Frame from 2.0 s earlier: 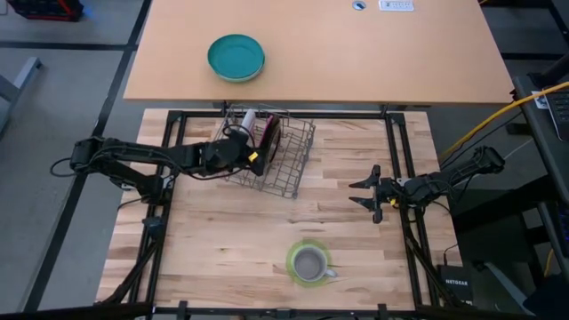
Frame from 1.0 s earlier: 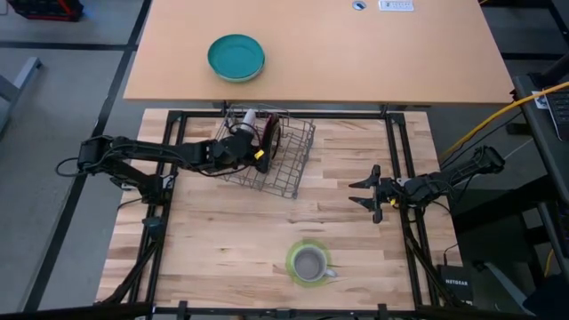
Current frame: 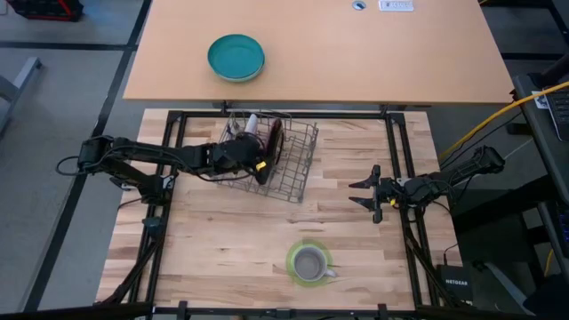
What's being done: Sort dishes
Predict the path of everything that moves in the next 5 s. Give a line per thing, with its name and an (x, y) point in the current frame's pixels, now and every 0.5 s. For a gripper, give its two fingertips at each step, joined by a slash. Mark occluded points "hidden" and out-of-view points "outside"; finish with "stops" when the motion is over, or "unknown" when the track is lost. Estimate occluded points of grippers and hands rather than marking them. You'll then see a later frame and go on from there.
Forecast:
robot's left gripper: (271, 154)/(275, 159) (272, 155)/(276, 162) (270, 154)/(272, 161) (263, 150)/(266, 156) (263, 178)/(263, 185) (266, 209)/(265, 217) (268, 213)/(268, 220) (266, 219)/(265, 228) (263, 226)/(262, 234) stops
robot's right gripper: (349, 197)/(350, 187) (349, 197)/(350, 187) (349, 198)/(350, 187) (350, 199)/(350, 188) (353, 213)/(349, 202) (346, 236)/(340, 225) (338, 275)/(333, 263) (330, 279)/(329, 267) (328, 277)/(328, 265) (323, 270)/(324, 261) (319, 258)/(319, 255)

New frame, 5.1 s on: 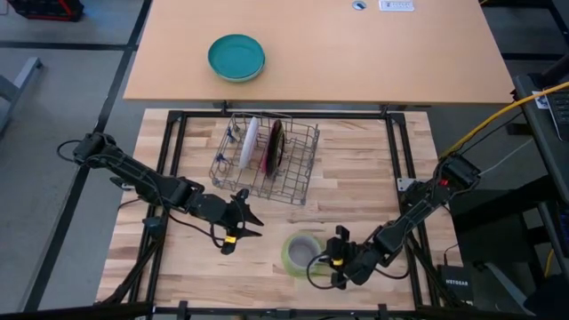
gray mug: (304, 252) (311, 239) (327, 207) (331, 183) stops
robot's right gripper: (318, 259)/(318, 256) (321, 249)/(321, 246) (343, 211)/(344, 208) (347, 190)/(348, 187) (345, 182)/(346, 179) (350, 181)/(351, 178) (345, 194)/(346, 192) (339, 191)/(340, 189) (337, 193)/(339, 188) (337, 200)/(339, 192) (339, 195)/(341, 187)

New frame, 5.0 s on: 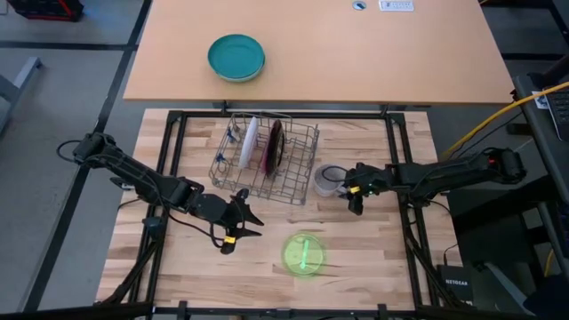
translucent green plate: (304, 254) (304, 254) (304, 254) (304, 254) (307, 255) (308, 252) (307, 244) (309, 247) (313, 248) (315, 239) (316, 234)
robot's left gripper: (264, 225)/(262, 234) (264, 226)/(262, 235) (277, 250)/(274, 257) (281, 253)/(276, 257) (291, 253)/(286, 256) (289, 253)/(287, 255) (287, 255)/(287, 255) (293, 263)/(293, 263) (297, 258)/(297, 258) (299, 250)/(299, 250) (302, 241)/(302, 241)
robot's right gripper: (339, 195)/(341, 187) (348, 200)/(349, 192) (355, 208)/(355, 200) (354, 206)/(354, 198) (350, 205)/(349, 196) (349, 204)/(348, 196) (349, 204)/(348, 196) (347, 202)/(346, 194) (347, 203)/(346, 194) (351, 204)/(346, 194) (346, 215)/(341, 204)

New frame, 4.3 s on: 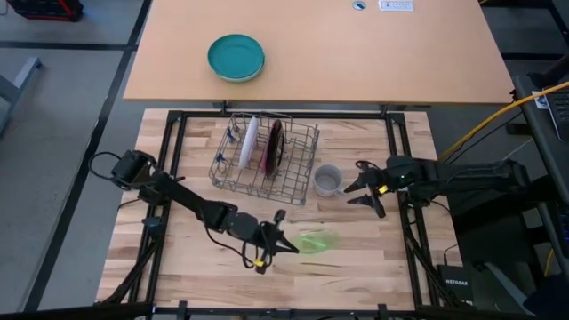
translucent green plate: (315, 241) (316, 236) (316, 231) (317, 226) (317, 226) (317, 226) (316, 221) (316, 223) (316, 228) (304, 222) (278, 191)
robot's left gripper: (298, 252)/(298, 252) (300, 245)/(300, 245) (303, 235)/(303, 235) (304, 233)/(304, 233) (304, 233)/(304, 233) (304, 233)/(304, 233) (304, 227)/(303, 233) (303, 229)/(303, 230) (303, 232)/(303, 233) (300, 234)/(300, 234) (268, 204)/(268, 204)
robot's right gripper: (347, 201)/(345, 192) (351, 208)/(345, 198) (340, 223)/(335, 213) (333, 227)/(329, 217) (327, 224)/(324, 215) (327, 223)/(327, 223) (325, 219)/(324, 219) (325, 220)/(324, 218) (328, 224)/(324, 215) (339, 219)/(334, 210) (381, 197)/(377, 187)

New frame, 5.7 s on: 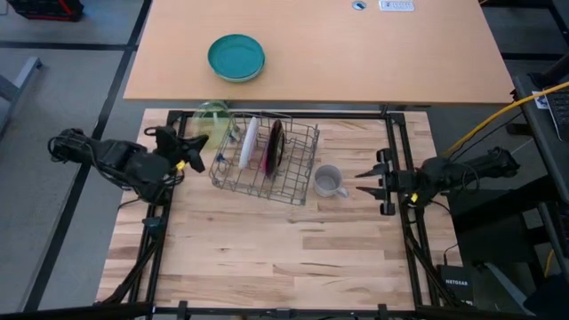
translucent green plate: (212, 125) (217, 137) (228, 145) (234, 146) (237, 148) stops
robot's left gripper: (208, 134)/(208, 134) (215, 146)/(215, 146) (227, 152)/(227, 152) (236, 152)/(236, 152) (239, 156)/(239, 156) (238, 156)/(240, 157) (233, 154)/(240, 156) (228, 144)/(235, 145) (218, 138)/(223, 142) (215, 159)/(217, 165) (216, 167)/(218, 173)
robot's right gripper: (356, 187)/(356, 177) (351, 186)/(350, 177) (349, 188)/(349, 179) (349, 188)/(348, 179) (348, 190)/(348, 181) (348, 190)/(348, 181) (348, 190)/(348, 181) (348, 190)/(348, 181) (362, 187)/(361, 177) (362, 177)/(363, 168) (351, 182)/(353, 174)

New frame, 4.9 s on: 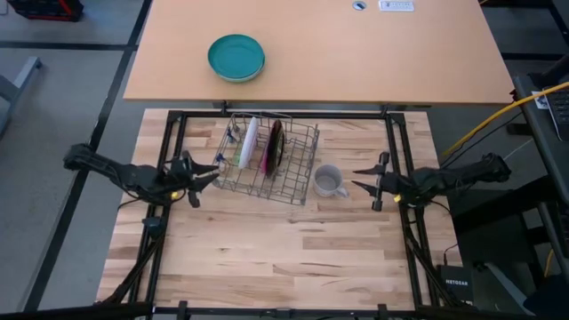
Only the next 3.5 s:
robot's left gripper: (219, 169)/(220, 175) (209, 162)/(211, 168) (215, 171)/(217, 177) stops

